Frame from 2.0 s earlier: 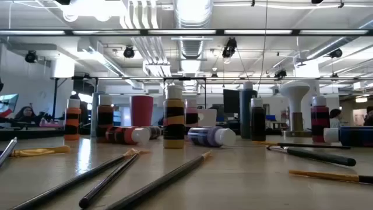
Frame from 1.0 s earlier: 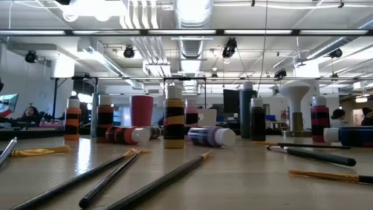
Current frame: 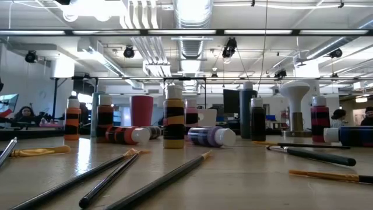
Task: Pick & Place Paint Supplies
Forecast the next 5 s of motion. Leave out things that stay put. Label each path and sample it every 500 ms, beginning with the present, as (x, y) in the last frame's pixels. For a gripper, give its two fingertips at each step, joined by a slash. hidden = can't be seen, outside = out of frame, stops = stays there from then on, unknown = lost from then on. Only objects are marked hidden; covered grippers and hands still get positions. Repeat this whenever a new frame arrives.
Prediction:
thin black paintbrush with orange bristles: (301, 145) (301, 145) (301, 145) (301, 145) (301, 145) (301, 145) (301, 145) (301, 145) (302, 145) (299, 138) (273, 83)
robot's right gripper: outside outside (256, 20)/(246, 30) (262, 82)/(250, 82) (260, 113)/(249, 108) (255, 118)/(244, 112) (259, 133)/(248, 127) (261, 149)/(252, 141) (260, 150)/(255, 146) (257, 146)/(257, 146) (229, 68)/(229, 68)

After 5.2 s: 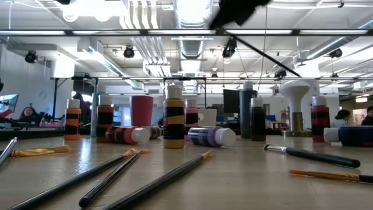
thin black paintbrush with orange bristles: (256, 50) (199, 5) (185, 4) (182, 4) (180, 4) (178, 4) (174, 5) (174, 5) (174, 5) (173, 6) (169, 8)
robot's left gripper: outside outside outside outside (166, 11)/outside outside outside outside outside outside outside
robot's right gripper: (207, 23)/(207, 23) outside outside outside outside outside outside outside outside outside outside

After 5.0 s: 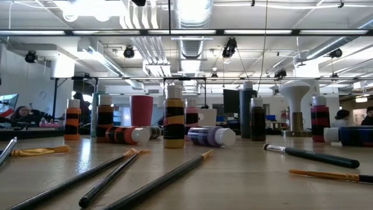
thin black paintbrush with orange bristles: (169, 8) (156, 24) (146, 43) (144, 61) (144, 77) (144, 93) (144, 104) (143, 108) (142, 110) (140, 111) (138, 112)
robot's left gripper: outside (157, 4)/(158, 3) (149, 29)/(150, 29) (142, 51)/(142, 51) (145, 61)/(145, 61) (147, 79)/(148, 79) (147, 89)/(148, 89) (147, 93)/(148, 93) (146, 94)/(148, 94) (146, 94)/(148, 94) (143, 67)/(146, 66)
robot's right gripper: outside (188, 9)/(190, 14) (223, 25)/(225, 29) (243, 17)/(244, 21) (241, 19)/(242, 24) (240, 20)/(242, 25) (240, 21)/(241, 25) (240, 22)/(241, 27) (240, 22)/(242, 27) stops

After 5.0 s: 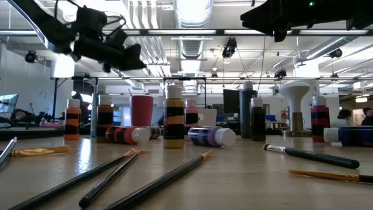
teal paint bottle: (99, 112) (99, 112) (99, 112) (99, 112) (99, 112) (101, 112) (101, 112) (102, 112) (104, 110) (111, 94) (134, 57)
robot's left gripper: (143, 67)/(146, 66) (113, 62)/(116, 61) (91, 72)/(95, 71) (90, 80)/(96, 81) (91, 84)/(99, 83) (97, 90)/(104, 90) (97, 88)/(105, 88) (101, 90)/(108, 91) (105, 90)/(110, 90) (109, 74)/(113, 75) (132, 35)/(136, 34)
robot's right gripper: (240, 19)/(242, 25) (240, 19)/(242, 25) (240, 21)/(241, 26) (240, 22)/(241, 27) (240, 23)/(242, 29) (240, 24)/(242, 30) (240, 26)/(242, 32) (240, 26)/(242, 32) (240, 27)/(243, 32) stops

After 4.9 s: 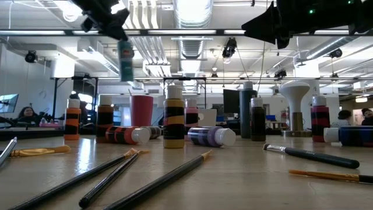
teal paint bottle: (125, 57) (167, 60) (181, 84) (183, 97) (180, 108) (179, 109) (177, 110) (176, 111) hidden hidden hidden
robot's left gripper: (123, 39)/(127, 38) (162, 44)/(165, 43) (179, 67)/(182, 66) (183, 80)/(186, 79) (181, 90)/(184, 90) (180, 94)/(183, 94) (177, 95)/(182, 95) (176, 88)/(182, 87) (171, 52)/(176, 50) (160, 16)/(164, 11) outside

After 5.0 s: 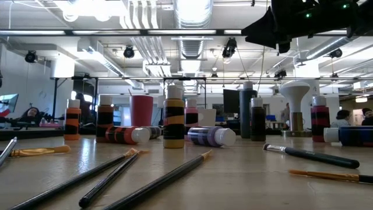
slim glossy dark paintbrush: (6, 153) (6, 153) (6, 153) (6, 153) (6, 153) (6, 153) (6, 153) (19, 151) (35, 148) (51, 145) (54, 118)
robot's left gripper: outside outside (83, 15)/(73, 0) (47, 74)/(29, 64) (44, 87)/(23, 78) (43, 100)/(15, 96) (30, 127)/outside (29, 140)/outside (20, 150)/outside (7, 147)/(5, 147) (68, 74)/(67, 74)
robot's right gripper: (241, 34)/(245, 40) (241, 33)/(245, 40) (241, 34)/(244, 40) (241, 34)/(245, 41) (242, 38)/(245, 44) (242, 41)/(246, 47) stops

